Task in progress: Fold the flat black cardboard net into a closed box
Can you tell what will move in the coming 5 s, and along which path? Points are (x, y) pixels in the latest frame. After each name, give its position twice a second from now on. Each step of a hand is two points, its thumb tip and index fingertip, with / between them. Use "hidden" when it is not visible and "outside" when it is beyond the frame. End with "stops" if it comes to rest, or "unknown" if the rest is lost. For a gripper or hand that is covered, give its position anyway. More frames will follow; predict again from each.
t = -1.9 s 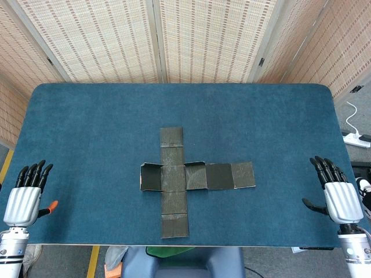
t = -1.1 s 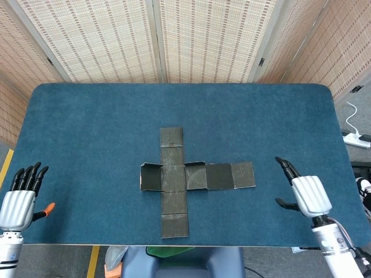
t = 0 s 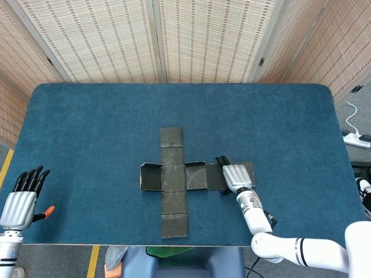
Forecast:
black cardboard box: (187, 180) (187, 180) (187, 180) (187, 180) (184, 181) (183, 182) (180, 183) (179, 184) (177, 182) (176, 182) (173, 183)
left hand: (54, 207)/(49, 170) (55, 207)/(50, 171) (54, 209)/(50, 172) (53, 210)/(48, 174) (58, 203)/(54, 167) (89, 177)/(92, 150) (114, 183)/(121, 151) (134, 189)/(140, 155) (142, 193)/(152, 157) (148, 199)/(157, 162) (154, 204)/(163, 168)
right hand: (220, 192)/(216, 158) (214, 193)/(209, 160) (212, 192)/(206, 161) (211, 191)/(206, 162) (209, 193)/(203, 162) (209, 193)/(201, 160) (205, 192)/(195, 160) (203, 192)/(192, 160) (195, 185)/(180, 158) (188, 186)/(172, 162) (180, 188)/(163, 166)

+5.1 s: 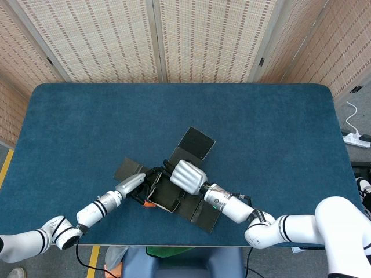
black cardboard box: (172, 183) (170, 184) (169, 182) (160, 171) (144, 152) (145, 153) (146, 157) (149, 161) (156, 168) (159, 173) (158, 173)
left hand: (155, 206)/(164, 170) (160, 207)/(161, 177) (158, 206)/(157, 177) (149, 196)/(144, 170) (136, 177)/(131, 158) (141, 181)/(136, 161) (146, 188)/(140, 165) (149, 195)/(144, 167) (152, 200)/(149, 170) (155, 204)/(154, 173) (155, 204)/(153, 173)
right hand: (179, 189)/(162, 167) (175, 190)/(154, 171) (184, 187)/(161, 165) (200, 184)/(178, 155) (220, 175)/(216, 136) (191, 172)/(185, 133) (170, 174)/(159, 144) (165, 179)/(145, 161) (169, 189)/(151, 175) (170, 196)/(154, 185) (170, 196)/(154, 186)

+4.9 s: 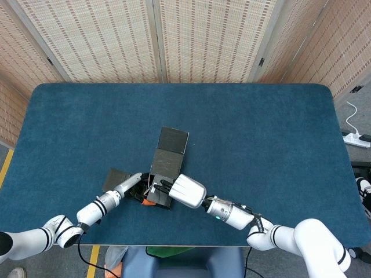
black cardboard box: (158, 173) (158, 173) (158, 172) (158, 172) (160, 175) (162, 177) stops
left hand: (155, 204)/(153, 173) (155, 204)/(153, 173) (155, 203)/(153, 172) (155, 205)/(153, 173) (155, 209)/(155, 176) (157, 212)/(157, 178) stops
right hand: (170, 196)/(154, 186) (169, 196)/(153, 186) (169, 195)/(154, 186) (171, 196)/(156, 187) (174, 199)/(159, 191) (175, 202)/(162, 195) (176, 203)/(163, 196) (178, 204)/(167, 197) (179, 207)/(170, 201) stops

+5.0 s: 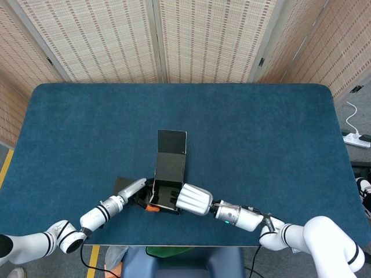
black cardboard box: (162, 177) (166, 169) (172, 167) (172, 167) (172, 167) (167, 160) (161, 142) (162, 139) (171, 151) (173, 156) (173, 161)
left hand: (159, 210)/(157, 178) (161, 203)/(158, 171) (162, 201)/(164, 164) (150, 197)/(149, 157) (144, 197)/(143, 156) (140, 196)/(138, 154) (141, 216)/(140, 201) (148, 213)/(154, 198) (134, 181)/(141, 169) (148, 184)/(155, 174) (155, 188)/(162, 181)
right hand: (180, 206)/(170, 200) (185, 196)/(168, 183) (209, 198)/(188, 171) (207, 211)/(203, 173) (190, 206)/(196, 170) (175, 197)/(188, 167) (167, 176)/(182, 150) (172, 173)/(186, 147) (178, 189)/(189, 162) (180, 196)/(188, 165) (182, 199)/(188, 169)

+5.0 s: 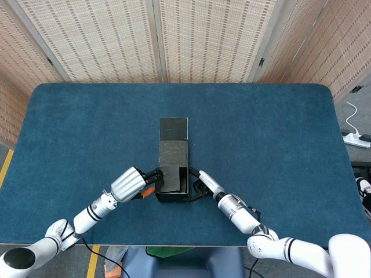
left hand: (155, 188)/(162, 181) (158, 195)/(167, 188) (159, 198)/(167, 194) (158, 198)/(166, 193) (157, 196)/(169, 189) (150, 190)/(165, 177) (142, 189)/(152, 164) (139, 195)/(146, 160) (146, 192)/(149, 158) (156, 197)/(155, 163) (162, 195)/(158, 162)
right hand: (182, 199)/(188, 169) (184, 203)/(188, 172) (184, 207)/(188, 175) (182, 207)/(186, 175) (183, 204)/(188, 172) (181, 197)/(187, 166) (179, 198)/(185, 164) (185, 201)/(186, 164) (210, 183)/(217, 138) (214, 180)/(223, 136) (217, 181)/(225, 140)

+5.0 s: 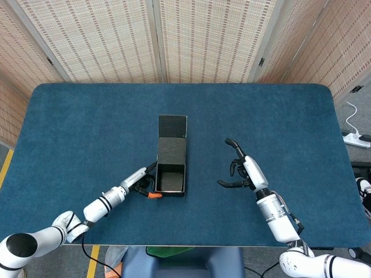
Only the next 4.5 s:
black cardboard box: (172, 156) (168, 156) (167, 165) (165, 184) (162, 188) (161, 188) (161, 183) (161, 180) (163, 183) (163, 184)
left hand: (162, 195)/(158, 162) (158, 197)/(154, 165) (155, 203)/(153, 168) (152, 197)/(152, 165) (148, 197)/(152, 163) (136, 197)/(144, 162) (125, 197)/(134, 161) (121, 196)/(129, 159) (104, 185)/(107, 147) (73, 187)/(67, 150)
right hand: (217, 181)/(225, 140) (208, 172)/(216, 136) (183, 155)/(182, 121) (157, 177)/(155, 140) (159, 191)/(153, 153) (164, 196)/(150, 160) (165, 196)/(151, 171) (167, 195)/(155, 179) (186, 184)/(174, 164) (248, 180)/(243, 152)

